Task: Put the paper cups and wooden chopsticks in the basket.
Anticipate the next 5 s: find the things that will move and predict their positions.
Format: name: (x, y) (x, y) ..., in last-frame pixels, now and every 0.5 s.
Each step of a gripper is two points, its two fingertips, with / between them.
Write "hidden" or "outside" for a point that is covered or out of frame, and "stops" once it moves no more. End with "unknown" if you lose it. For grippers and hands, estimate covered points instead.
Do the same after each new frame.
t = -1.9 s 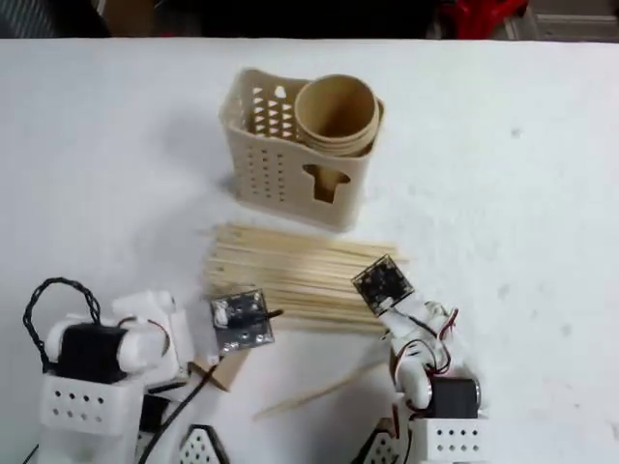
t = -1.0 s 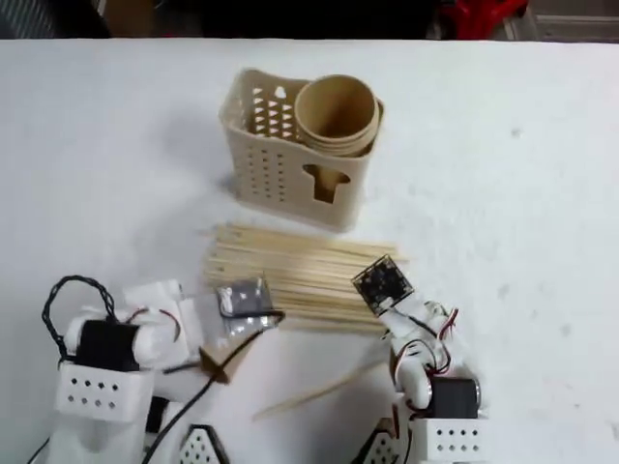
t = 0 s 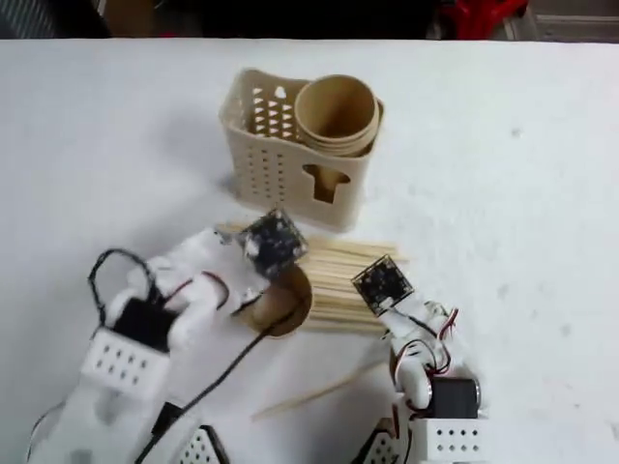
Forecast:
brown paper cup: (274, 301) (274, 279) (269, 205) (280, 158) (303, 150) (326, 141) (337, 129) (338, 112) stops
left gripper: (245, 298)/(254, 302) (248, 278)/(257, 282) (234, 197)/(244, 201) (240, 144)/(250, 149) (265, 138)/(275, 143) (291, 132)/(300, 137) (302, 120)/(312, 124) (305, 103)/(316, 107) (264, 104)/(294, 111) (171, 127)/(202, 130) (177, 173)/(208, 169)
right gripper: (395, 335)/(403, 330) (395, 335)/(403, 330) (395, 335)/(403, 330) (395, 335)/(403, 330) (395, 335)/(403, 330) (395, 335)/(403, 330) (395, 335)/(403, 330) (395, 335)/(403, 330) (398, 326)/(412, 316) (412, 261)/(450, 237) (400, 145)/(448, 132)

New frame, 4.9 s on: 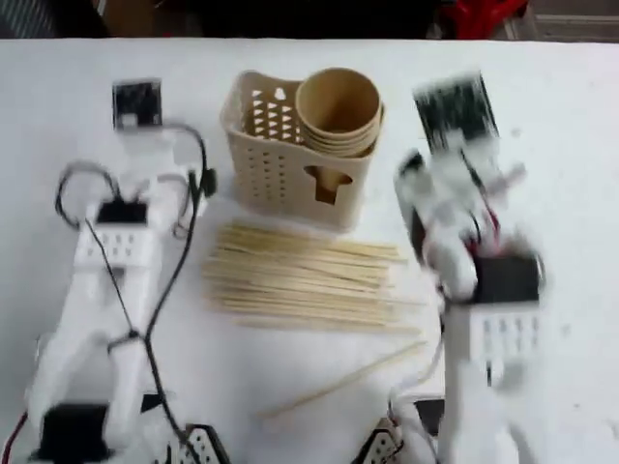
brown paper cup: (338, 112) (338, 112) (350, 111) (363, 116) (360, 122) (345, 119) (358, 122) (386, 121) (401, 116) (406, 113) (406, 113)
stack of brown paper cups: (336, 130) (336, 130) (345, 128) (357, 132) (354, 137) (342, 133) (354, 136) (383, 136) (399, 133) (403, 130) (403, 130)
beige plastic basket: (300, 152) (300, 152) (307, 147) (315, 146) (313, 150) (304, 151) (314, 152) (344, 151) (359, 150) stops
left gripper: (178, 175)/(211, 172) (172, 164)/(198, 157) (175, 165)/(201, 157) stops
right gripper: (413, 153)/(462, 140) (346, 112)/(391, 102) (352, 117)/(390, 108) (361, 124)/(391, 116) (366, 124)/(393, 116) (369, 117)/(393, 111) (381, 128)/(402, 123) (412, 129)/(430, 126) (428, 126)/(447, 124) (438, 127)/(460, 126) (394, 245)/(404, 232)

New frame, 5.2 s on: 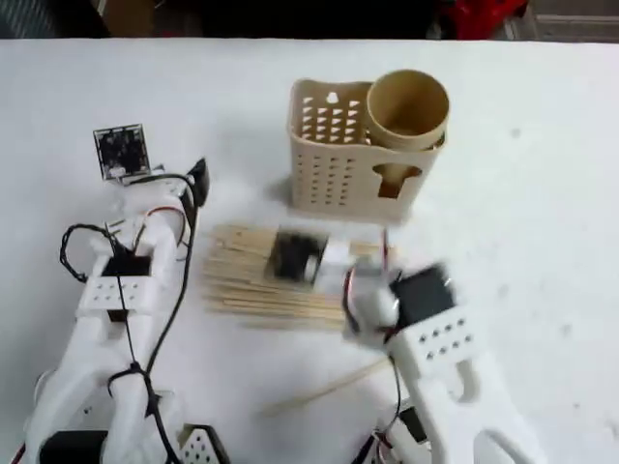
wooden chopstick: (339, 382) (339, 382) (346, 373) hidden (334, 166) (332, 67) (324, 70) (326, 145) (327, 160) stops
left gripper: (178, 166)/(204, 158) (178, 166)/(204, 158) (178, 166)/(204, 158) (178, 166)/(204, 158) (178, 166)/(204, 159) (178, 166)/(204, 159) (170, 165)/(196, 157) (132, 158)/(157, 147) (122, 160)/(147, 148) (119, 165)/(144, 153) (120, 166)/(145, 154)
right gripper: (357, 323)/(358, 300) (344, 389)/(339, 366) (345, 378)/(343, 370) (350, 321)/(353, 314) (345, 193)/(353, 188) (323, 51)/(336, 48) (316, 57)/(332, 53) (330, 141)/(360, 128) (313, 228)/(335, 211) (288, 316)/(296, 297) (290, 317)/(295, 305)

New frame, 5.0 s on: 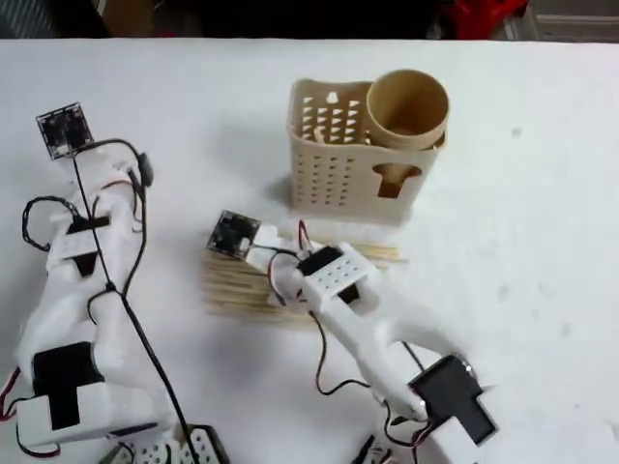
wooden chopstick: (298, 316) (298, 321) (302, 346) hidden hidden hidden hidden hidden (314, 46) (356, 112) (356, 113)
right gripper: (290, 317)/(295, 305) (294, 324)/(297, 314) (297, 332)/(300, 317) (288, 362)/(290, 346) (284, 331)/(287, 325) (286, 276)/(292, 269) (290, 198)/(298, 192) (294, 106)/(306, 101) (298, 14)/(313, 10) (304, 163)/(336, 148) (288, 316)/(296, 297)

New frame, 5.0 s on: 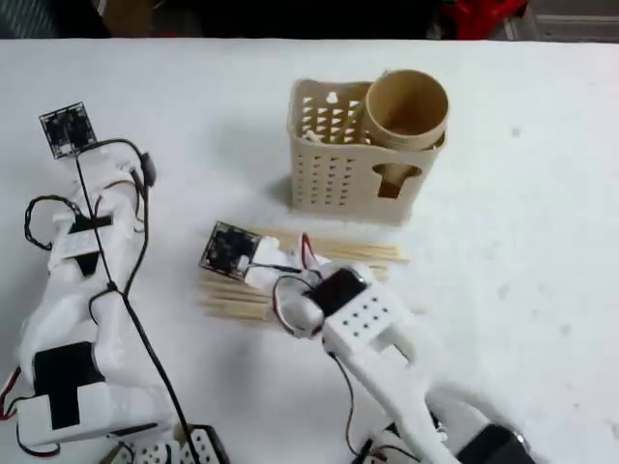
wooden chopstick: (298, 319) (298, 319) (298, 319) (298, 319) (298, 319) (298, 319) (298, 323) (298, 323) (298, 323) (298, 325) (300, 333)
right gripper: (288, 316)/(296, 297) (289, 325)/(295, 306) (290, 330)/(294, 313) (296, 320)/(300, 308) (298, 325)/(301, 310) (293, 347)/(295, 330) (293, 338)/(295, 322) (294, 339)/(296, 321) (293, 344)/(295, 325) (290, 342)/(292, 325) (290, 341)/(290, 333)

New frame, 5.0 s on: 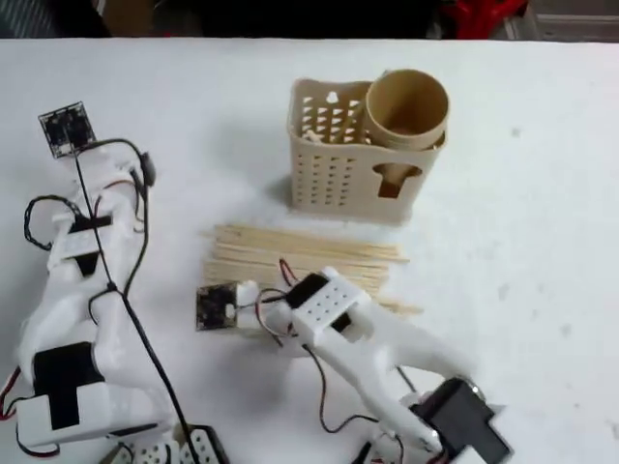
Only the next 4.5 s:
wooden chopstick: (300, 333) hidden (300, 325) (300, 338) (300, 351) (300, 351) (300, 351) (300, 351) hidden (311, 222)
right gripper: (290, 341)/(290, 333) (294, 353)/(294, 345) (301, 328)/(303, 320) (302, 288)/(306, 281) (303, 248)/(309, 242) (301, 288)/(306, 277) (300, 327)/(302, 313) (299, 366)/(298, 348) (303, 354)/(303, 346) (301, 243)/(310, 235)

